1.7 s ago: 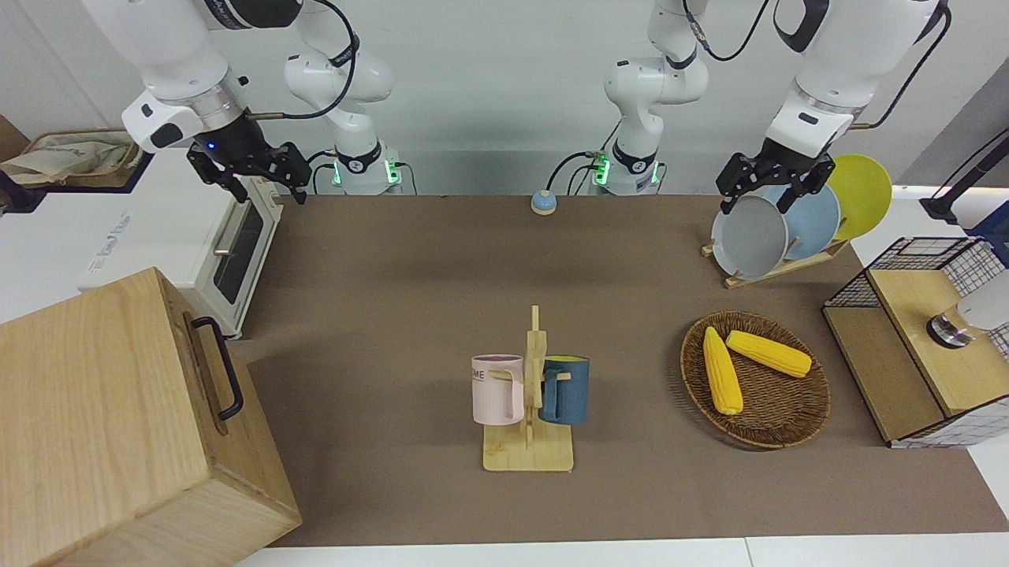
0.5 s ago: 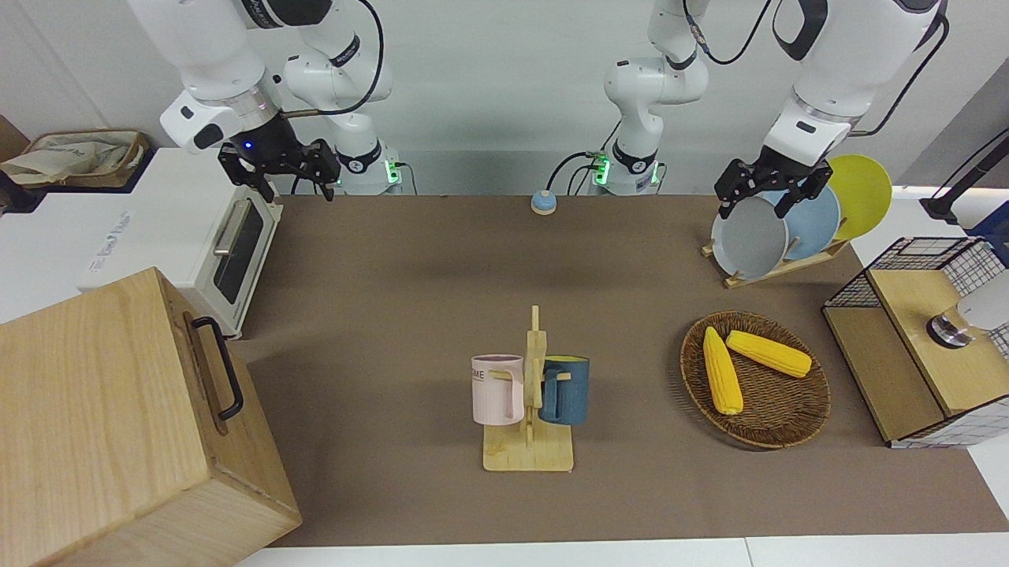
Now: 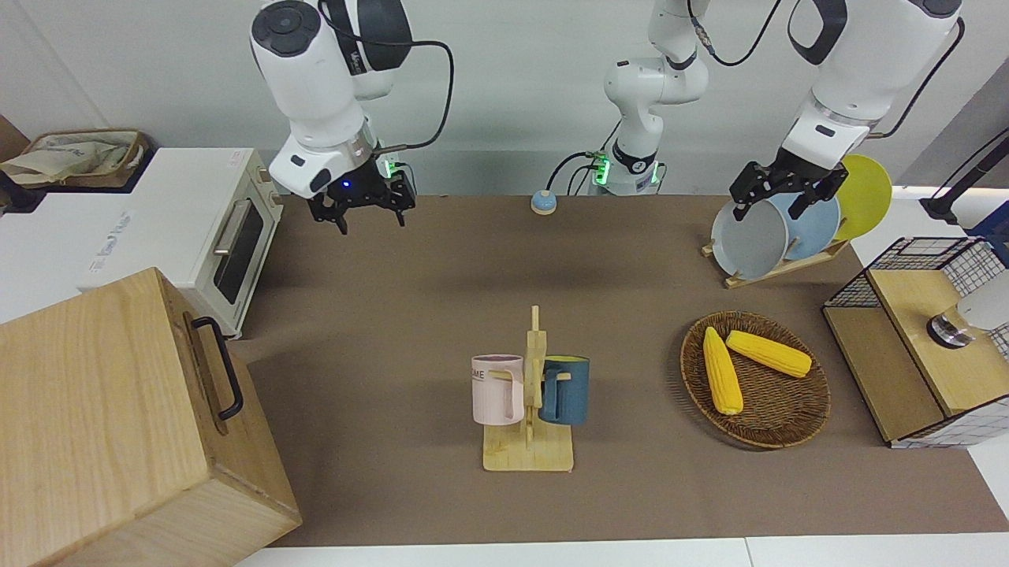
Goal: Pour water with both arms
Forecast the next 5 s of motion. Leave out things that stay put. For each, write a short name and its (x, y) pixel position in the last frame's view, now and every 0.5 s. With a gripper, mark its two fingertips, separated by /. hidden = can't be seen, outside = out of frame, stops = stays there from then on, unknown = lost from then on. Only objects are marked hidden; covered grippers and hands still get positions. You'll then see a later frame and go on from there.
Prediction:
pink mug: (498, 389) (498, 389) (498, 389) (498, 389) (498, 389) (498, 389) (498, 389) (496, 390) (495, 391) (491, 392) (474, 386)
white bottle with silver cap: (982, 307) (982, 307) (982, 307) (982, 307) (982, 307) (982, 307) (982, 307) (983, 308) (985, 308) (987, 306) (994, 286)
left gripper: (344, 233)/(402, 225) (375, 276)/(432, 265) (407, 319)/(462, 306) (437, 360)/(490, 344) (445, 368)/(487, 353) (452, 377)/(484, 362) (459, 384)/(480, 370) (461, 384)/(477, 373) (462, 384)/(474, 375) (461, 384)/(469, 376) (443, 378)/(451, 370)
right gripper: (738, 219)/(793, 217) (804, 224)/(859, 222) (870, 229)/(924, 226) (933, 235)/(986, 231) (945, 257)/(993, 249) (957, 279)/(1001, 268) (968, 299)/(1007, 284) (971, 305)/(1007, 288) (974, 311)/(1006, 293) (979, 314)/(1007, 294) (994, 292)/(1007, 274)

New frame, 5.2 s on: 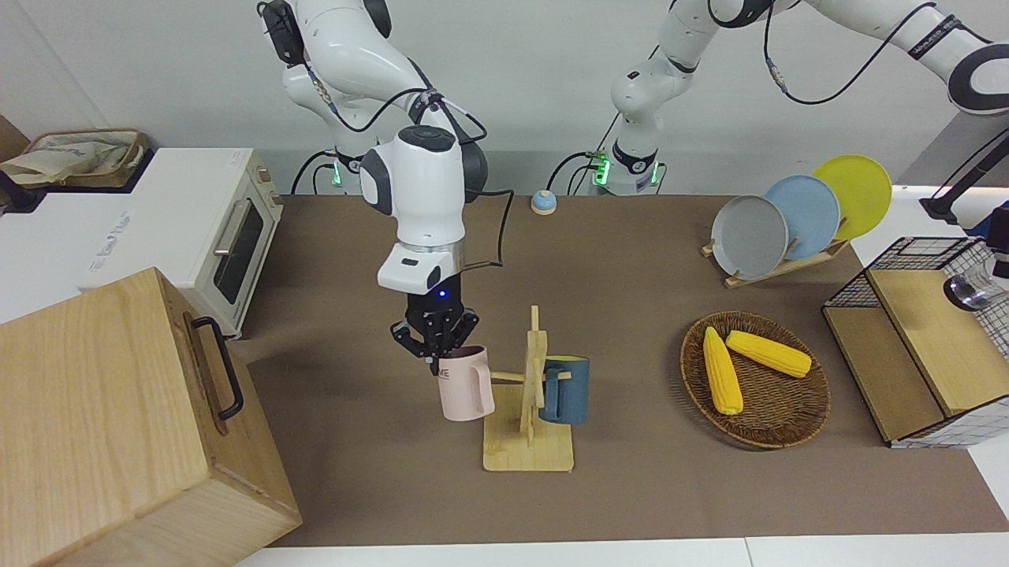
pink mug: (465, 383) (416, 380) (406, 358) (443, 299) (502, 269) (559, 276) (594, 286) (607, 294) stops
white bottle with silver cap: (996, 274) (964, 247) (901, 220) (835, 205) (791, 196) (777, 194) (768, 195) (764, 195) stops
left gripper: (435, 375)/(443, 367) (385, 370)/(393, 363) (377, 348)/(385, 342) (417, 291)/(425, 285) (480, 261)/(488, 258) (538, 266)/(546, 264) (573, 275)/(581, 272) (585, 283)/(595, 279) (582, 279)/(615, 279) (533, 264)/(583, 268) (456, 244)/(511, 249)
right gripper: (1000, 279)/(1007, 261) (957, 258)/(988, 236) (874, 237)/(921, 213) (805, 222)/(855, 199) (762, 212)/(813, 191) (748, 209)/(799, 189) (740, 210)/(790, 190) stops

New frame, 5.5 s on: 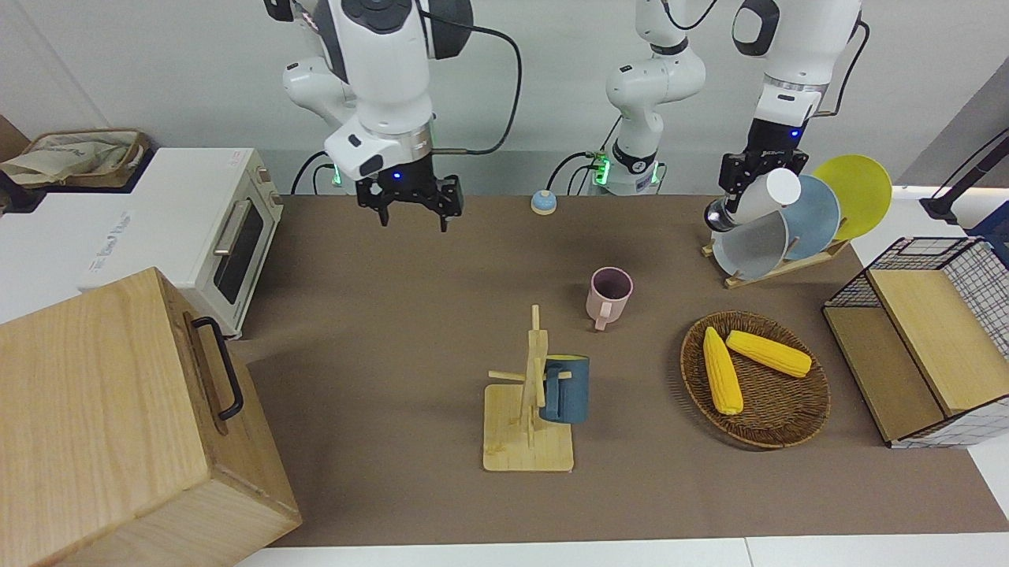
white bottle with silver cap: (757, 197) (728, 203) (684, 207) (650, 209) (634, 225) (627, 234) (624, 239) stops
left gripper: (385, 225)/(445, 232) (288, 213)/(349, 218) (240, 210)/(301, 214) stops
right gripper: (732, 213)/(782, 192) (703, 215)/(753, 197) (660, 216)/(709, 202) (626, 216)/(675, 207) (610, 229)/(659, 223) (604, 235)/(651, 232) (602, 238)/(647, 238) (602, 240)/(645, 244) stops

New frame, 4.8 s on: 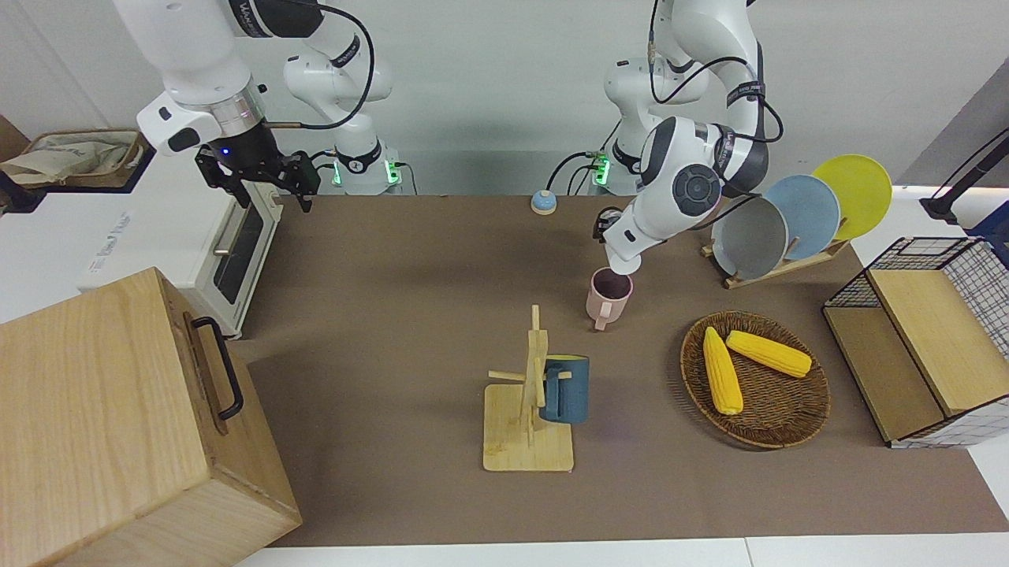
white bottle with silver cap: (620, 247) (621, 243) (623, 241) (624, 241) (629, 235) (626, 241) (695, 249) (807, 249) (908, 251) (967, 264) (988, 282)
right gripper: (602, 241)/(640, 249) (604, 237)/(642, 243) (604, 235)/(645, 241) (604, 235)/(646, 239) (605, 238)/(654, 235) (602, 246)/(651, 240) (670, 260)/(719, 244) (779, 264)/(828, 241) (879, 269)/(928, 242) (945, 280)/(987, 255) (976, 295)/(1007, 273)

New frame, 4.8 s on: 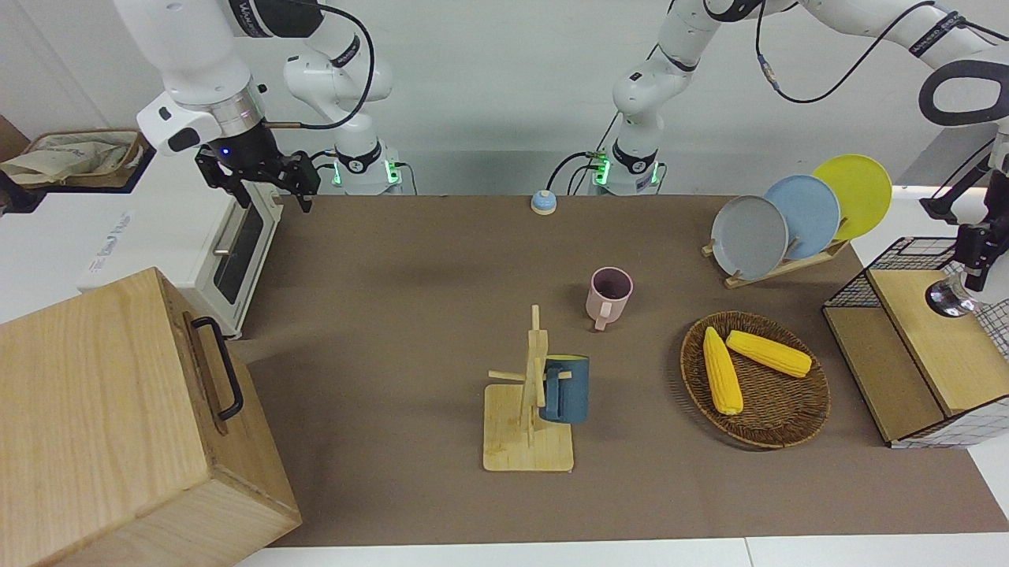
white bottle with silver cap: (987, 276) (989, 292) (991, 306) (986, 307) stops
right gripper: (974, 290)/(1007, 268) (979, 302)/(1007, 282) (983, 314)/(1007, 295) (975, 315)/(1007, 296) (972, 315)/(1005, 295) (972, 304)/(1007, 287) (970, 283)/(1007, 268) (932, 258)/(980, 247) (891, 236)/(946, 228) (818, 234)/(873, 228) (765, 233)/(820, 228)

